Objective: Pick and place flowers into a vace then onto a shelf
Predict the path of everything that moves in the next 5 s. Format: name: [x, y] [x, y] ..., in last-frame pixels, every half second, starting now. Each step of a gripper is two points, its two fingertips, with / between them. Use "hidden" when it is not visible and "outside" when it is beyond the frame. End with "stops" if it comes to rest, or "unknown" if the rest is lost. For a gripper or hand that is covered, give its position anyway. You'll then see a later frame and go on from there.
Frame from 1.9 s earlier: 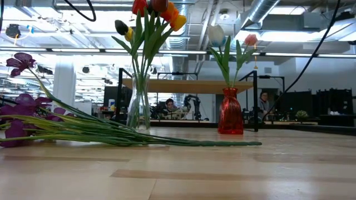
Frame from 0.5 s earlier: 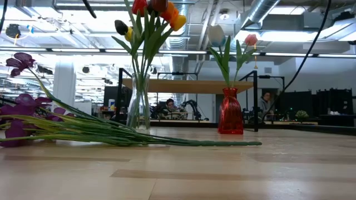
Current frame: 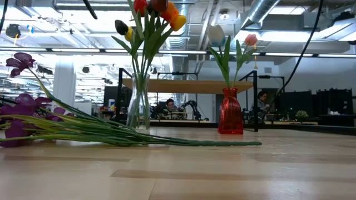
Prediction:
white tulip: [133, 12] [138, 17] hidden hidden hidden [231, 31] [231, 38] [232, 43] [230, 49] [228, 54] [225, 59]
robot's right gripper: outside outside outside outside outside [231, 11]/[231, 11] [228, 20]/[228, 20] [228, 30]/[228, 30] [225, 35]/[226, 37] [224, 44]/[226, 46] [224, 59]/[227, 60]

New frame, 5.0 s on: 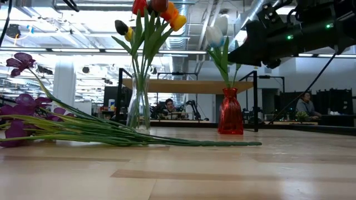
purple flower bunch: [92, 123] [92, 123] [92, 123] [92, 123] [92, 123] [92, 123] [92, 123] [124, 64] [156, 6] hidden hidden
robot's right gripper: [224, 59]/[227, 60] [226, 48]/[232, 52] [245, 20]/[248, 27] outside/[268, 13] [241, 61]/[236, 67] [211, 124]/[208, 122] [225, 160]/[221, 156] [221, 157]/[221, 156] [235, 52]/[235, 52] outside outside

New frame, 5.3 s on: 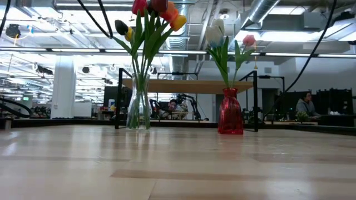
purple flower bunch: hidden hidden hidden hidden [165, 7] [166, 8] hidden hidden [254, 11] [241, 15] [232, 23]
robot's right gripper: outside outside outside outside outside outside outside outside outside [233, 13]/[233, 13] [225, 33]/[225, 33]

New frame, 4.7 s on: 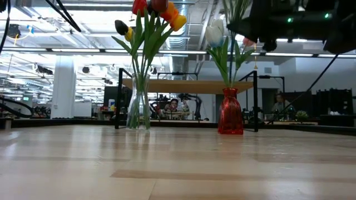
white tulip: [224, 63] [222, 71] [221, 75] stops
purple flower bunch: [234, 17] [232, 27] [233, 32] [242, 48] [245, 52] stops
robot's right gripper: [228, 26]/[228, 26] [224, 37]/[224, 37] [223, 43]/[224, 44] [226, 55]/[232, 58] [227, 64]/[234, 67] [234, 67]/[240, 68] [256, 65]/[259, 68] [276, 72]/[275, 78] [263, 78]/[268, 85] [253, 95]/[264, 100] [240, 99]/[255, 103]

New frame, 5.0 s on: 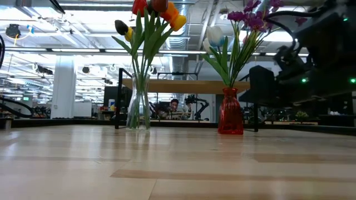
white tulip: [221, 75] [221, 75] [221, 75] [221, 76] [221, 76] [222, 76] [222, 76] [222, 76] [219, 72] [214, 58] [219, 41]
purple flower bunch: [246, 54] [246, 54] [246, 54] [245, 54] [243, 54] [243, 54] [243, 54] [243, 54] [239, 51] [234, 36] [237, 19]
red glass vase: [230, 112] [230, 112] [230, 112] [230, 112] [230, 112] [231, 112] [233, 112] [233, 112] [230, 109] [222, 94] [227, 73]
blue and white tulip: [222, 67] [222, 67] [222, 67] [222, 68] [222, 68] [222, 68] [223, 69] [223, 69] [220, 66] [216, 48] [222, 32]
pink tulip: [239, 68] [239, 68] [239, 68] [238, 68] [238, 68] [238, 69] [238, 69] [238, 69] [235, 66] [230, 51] [234, 34]
robot's right gripper: [241, 99]/[255, 102] [229, 96]/[245, 98] [226, 96]/[243, 97] [224, 98]/[241, 99] [219, 97]/[236, 98] [219, 97]/[233, 98] [223, 97]/[230, 97] [222, 97]/[230, 98] [220, 94]/[227, 95] [212, 79]/[218, 81] [217, 57]/[222, 60]

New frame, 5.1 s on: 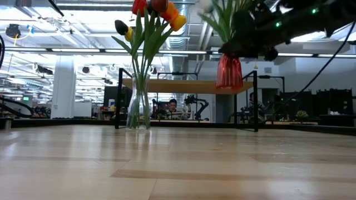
white tulip: [220, 38] [219, 37] [212, 30] [217, 38] [220, 42] [219, 46] stops
purple flower bunch: [238, 16] [235, 16] [228, 10] [232, 20] [235, 24] [234, 28] [232, 32] stops
red glass vase: [229, 68] [227, 66] [220, 56] [224, 62] [226, 65] [225, 68] [224, 71] stops
blue and white tulip: [224, 29] [222, 28] [217, 22] [220, 31] [224, 35] [223, 39] [221, 42] stops
pink tulip: [235, 31] [233, 31] [226, 24] [230, 32] [232, 37] [231, 40] [229, 43] stops
robot's right gripper: [219, 53]/[224, 56] [219, 49]/[223, 52] [212, 42]/[215, 45] [216, 49]/[220, 51] [219, 51]/[222, 53] [217, 52]/[221, 55] [213, 62]/[219, 65] [215, 61]/[221, 64] stops

